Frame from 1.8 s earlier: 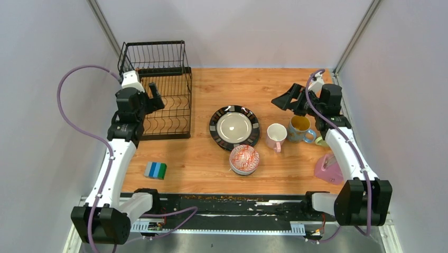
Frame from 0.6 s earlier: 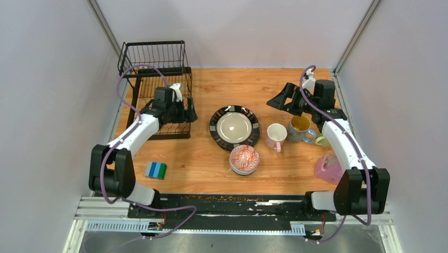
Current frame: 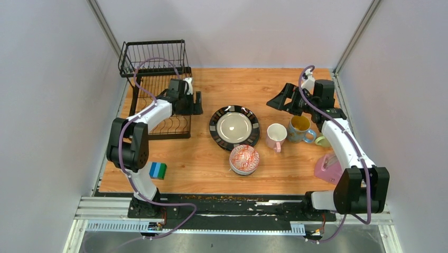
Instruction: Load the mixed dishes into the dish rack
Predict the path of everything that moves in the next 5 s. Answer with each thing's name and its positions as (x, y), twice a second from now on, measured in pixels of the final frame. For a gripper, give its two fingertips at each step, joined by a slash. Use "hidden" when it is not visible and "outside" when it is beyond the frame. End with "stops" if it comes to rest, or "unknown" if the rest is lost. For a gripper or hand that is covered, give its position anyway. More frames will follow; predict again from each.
black wire dish rack: (158, 90) (171, 94) (175, 96) stops
robot's left gripper: (189, 113)/(203, 113) (206, 116)/(219, 118) (212, 121)/(225, 123) (213, 120)/(227, 124) (212, 118)/(225, 124) (232, 112)/(245, 118) (253, 123)/(265, 129) (266, 127)/(276, 133) (267, 129)/(274, 133) (268, 131)/(273, 133) (271, 133)/(271, 133)
robot's right gripper: (268, 103)/(281, 107) (267, 103)/(281, 107) (267, 104)/(280, 108) (262, 105)/(276, 109) (265, 102)/(281, 107) (284, 97)/(303, 104) (300, 96)/(319, 107) stops

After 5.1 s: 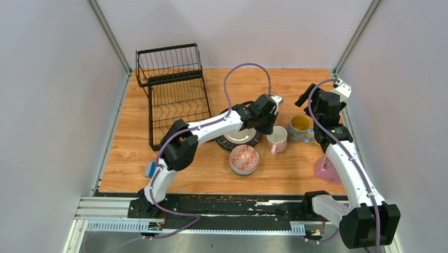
pink mug: (277, 139) (272, 136) (263, 115) (260, 113) (238, 109) (223, 106) (218, 106) (215, 108) (213, 109) stops
robot's left gripper: (272, 133)/(272, 133) (266, 133)/(266, 133) (255, 105)/(255, 105) (248, 106)/(248, 106) (217, 103)/(217, 103) (206, 106)/(206, 106) (206, 103)/(206, 103) (202, 103)/(202, 103) (198, 106)/(198, 106) stops
robot's right gripper: (302, 96)/(321, 108) (302, 96)/(320, 108) (302, 95)/(320, 107) (289, 98)/(307, 108) (266, 98)/(278, 99) (245, 113)/(249, 113) (234, 121)/(237, 123) (231, 124)/(234, 127) (225, 128)/(228, 130) (225, 126)/(228, 129) (224, 126)/(226, 128)

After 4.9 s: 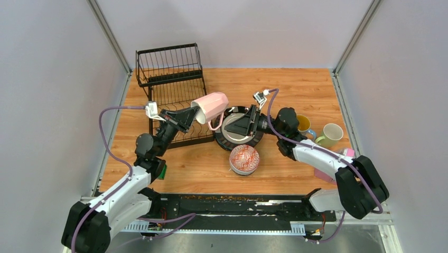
pink mug: (210, 108) (214, 109) (216, 109) (215, 108) (214, 106) (206, 106) (197, 109) (188, 110) (180, 110) (175, 110) (172, 109)
robot's left gripper: (197, 106)/(197, 106) (200, 106)/(200, 106) (204, 106)/(204, 106) (202, 106)/(202, 106) (192, 106)/(200, 107) (159, 123)/(175, 113) (141, 138)/(158, 126) (137, 145)/(151, 131) (142, 143)/(155, 130) (143, 141)/(156, 130) (146, 141)/(156, 131)
robot's right gripper: (225, 126)/(226, 128) (222, 123)/(221, 125) (220, 117)/(219, 117) (220, 118)/(219, 118) (217, 117)/(218, 117) (209, 113)/(211, 113) (201, 118)/(203, 117) (191, 117)/(193, 116) (187, 118)/(189, 116) (181, 116)/(187, 112) (179, 118)/(186, 114)

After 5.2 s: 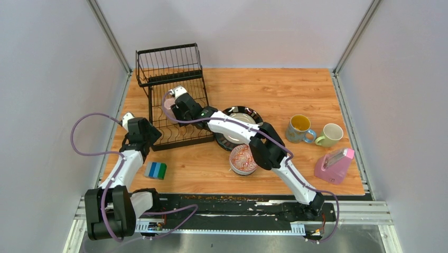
pink mug: (171, 108) (175, 107) (170, 102) (167, 101) (166, 97) stops
robot's left gripper: (147, 141)/(156, 132) (149, 141)/(157, 135) (150, 141)/(156, 137) (151, 141)/(155, 138) (152, 141)/(156, 139) (156, 140)/(159, 138) (159, 140)/(163, 138) (153, 143)/(168, 135) (170, 132)/(185, 130) (184, 136)/(197, 136) (189, 139)/(201, 140)
robot's right gripper: (180, 119)/(185, 116) (180, 117)/(183, 115) (176, 105)/(180, 104) (172, 106)/(176, 104) (171, 101)/(176, 100) (170, 99)/(174, 98) (174, 105)/(179, 103) (176, 109)/(183, 107) (189, 111)/(196, 109) (212, 97)/(220, 97) (249, 88)/(258, 91)

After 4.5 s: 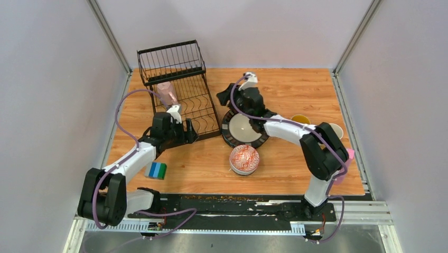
robot's left gripper: (185, 136)/(198, 136) (188, 139)/(201, 140) (185, 106)/(201, 106) (178, 109)/(194, 107) (169, 102)/(185, 99) (171, 100)/(186, 96) (174, 98)/(190, 96) (169, 98)/(185, 95) (167, 99)/(182, 95) (168, 100)/(183, 96) (168, 107)/(183, 103)
robot's right gripper: (219, 94)/(227, 95) (252, 88)/(261, 91) (259, 88)/(267, 91) (263, 88)/(271, 91) (262, 91)/(270, 94) (260, 93)/(268, 96) (217, 110)/(220, 110) (197, 121)/(200, 120) (194, 129)/(197, 127) (197, 131)/(200, 128) (197, 140)/(199, 136)

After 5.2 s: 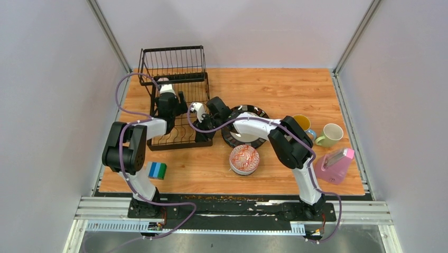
black wire dish rack: (176, 98) (177, 99) (178, 100) (179, 102) (181, 103) (182, 103) (182, 105) (183, 109) (185, 112) stops
pink mug: (165, 88) (166, 88) (168, 88) (170, 89) (172, 89) (173, 88) (174, 88) (174, 91) (172, 95) stops
robot's left gripper: (168, 107)/(183, 103) (167, 99)/(182, 94) (162, 95)/(176, 90) (164, 100)/(179, 95) (170, 106)/(180, 103) (168, 98)/(177, 94) (166, 101)/(178, 97) (165, 112)/(179, 107) (172, 113)/(186, 111) (176, 112)/(190, 112) (184, 113)/(198, 111)

